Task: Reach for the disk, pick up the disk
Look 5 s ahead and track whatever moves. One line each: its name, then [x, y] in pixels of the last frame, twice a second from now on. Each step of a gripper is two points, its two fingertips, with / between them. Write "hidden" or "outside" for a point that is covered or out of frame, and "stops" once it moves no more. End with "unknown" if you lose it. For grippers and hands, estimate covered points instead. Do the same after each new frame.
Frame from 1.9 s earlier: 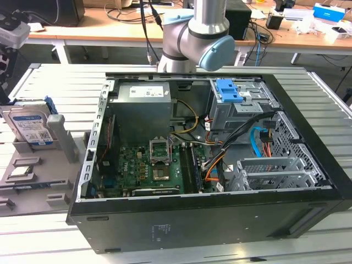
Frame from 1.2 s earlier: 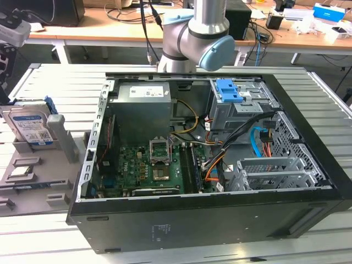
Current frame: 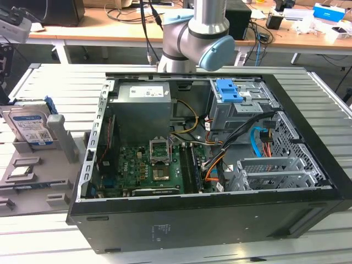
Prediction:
gripper: [14, 123]/[14, 123] [14, 123]/[14, 123] [14, 123]/[13, 123] [13, 123]/[13, 123] [13, 123]/[13, 123] [13, 123]/[13, 124] [13, 124]/[13, 124] [13, 124]/[13, 124] [13, 124]/[13, 124] [15, 120]/[12, 127] [16, 115]/[9, 131]

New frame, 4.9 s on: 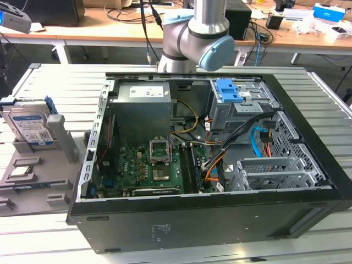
gripper: [16, 117]/[10, 130] [16, 115]/[10, 130] [19, 110]/[12, 125] [21, 105]/[15, 119] [23, 109]/[17, 123] [23, 110]/[17, 124] [23, 111]/[18, 125] [24, 112]/[18, 126] [24, 113]/[19, 127] [25, 114]/[20, 128] [26, 115]/[21, 129]

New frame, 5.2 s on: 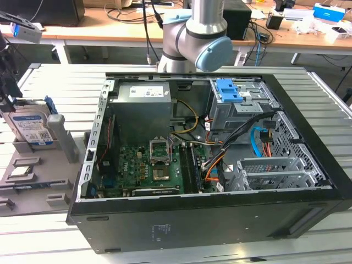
gripper: [25, 116]/[20, 130] [26, 120]/[21, 133] [28, 123]/[23, 137] [30, 127]/[26, 140] [30, 127]/[26, 140] [30, 130]/[27, 138] [30, 130]/[27, 138] [30, 130]/[27, 138] [30, 130]/[27, 138] [28, 128]/[26, 136] [27, 125]/[24, 134]

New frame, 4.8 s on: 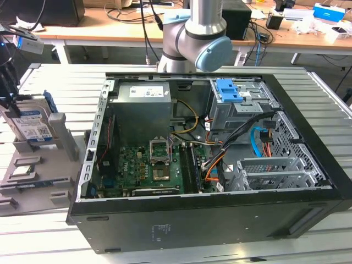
hard disk drive in blue caddy: [31, 120] [30, 118] [29, 115] [28, 113] [27, 111] [26, 107] [24, 103] [23, 100] [22, 96] [21, 93] [19, 88]
gripper: [28, 127]/[25, 135] [26, 124]/[23, 133] [24, 122]/[22, 130] [23, 120]/[21, 128] [21, 117]/[19, 125] [19, 113]/[16, 122] [17, 109]/[14, 118] [14, 106]/[11, 114] [13, 103]/[9, 111] [10, 99]/[7, 108] [8, 95]/[4, 103]

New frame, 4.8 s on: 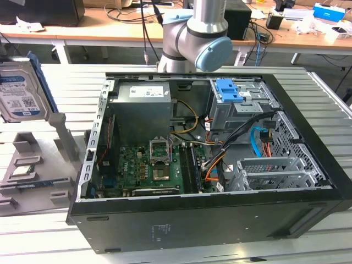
hard disk drive in blue caddy: [20, 90] [18, 86] [17, 82] [16, 78] [13, 71] [11, 67] [9, 61] [7, 56] [5, 52] [4, 47] [2, 43]
gripper: [9, 97]/[5, 105] [7, 93]/[3, 102] [5, 90]/[1, 99] [3, 86]/outside outside outside outside outside outside outside outside

